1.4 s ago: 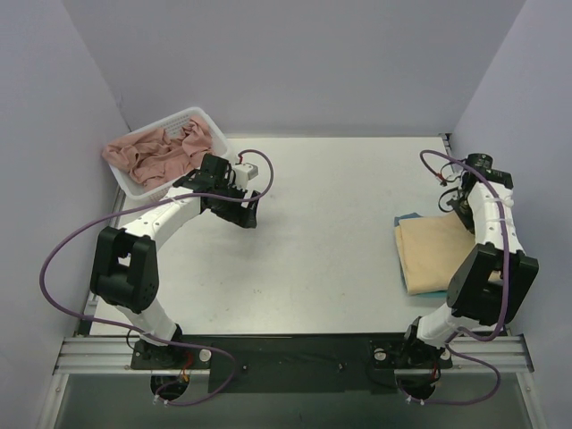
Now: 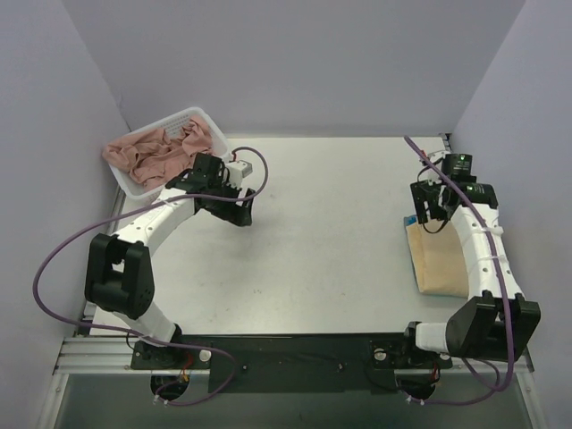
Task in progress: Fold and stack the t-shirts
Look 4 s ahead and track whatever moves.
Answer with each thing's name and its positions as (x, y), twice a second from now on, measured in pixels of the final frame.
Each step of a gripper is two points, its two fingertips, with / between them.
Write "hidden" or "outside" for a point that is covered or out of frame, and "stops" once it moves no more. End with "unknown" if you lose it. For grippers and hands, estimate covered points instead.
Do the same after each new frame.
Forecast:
robot's left gripper: (230, 213)/(251, 223) (229, 217)/(249, 227) (228, 216)/(249, 226) (227, 217)/(248, 226) (227, 218)/(247, 227) (227, 219)/(248, 228) (228, 220)/(248, 230) (180, 230)/(207, 241) (173, 245)/(202, 248)
robot's right gripper: (424, 217)/(454, 210) (414, 232)/(433, 227) (420, 230)/(423, 228) (404, 237)/(414, 233) (383, 229)/(393, 227) (414, 256)/(416, 258) (373, 242)/(381, 244) (333, 257)/(359, 246) (350, 254)/(381, 241)

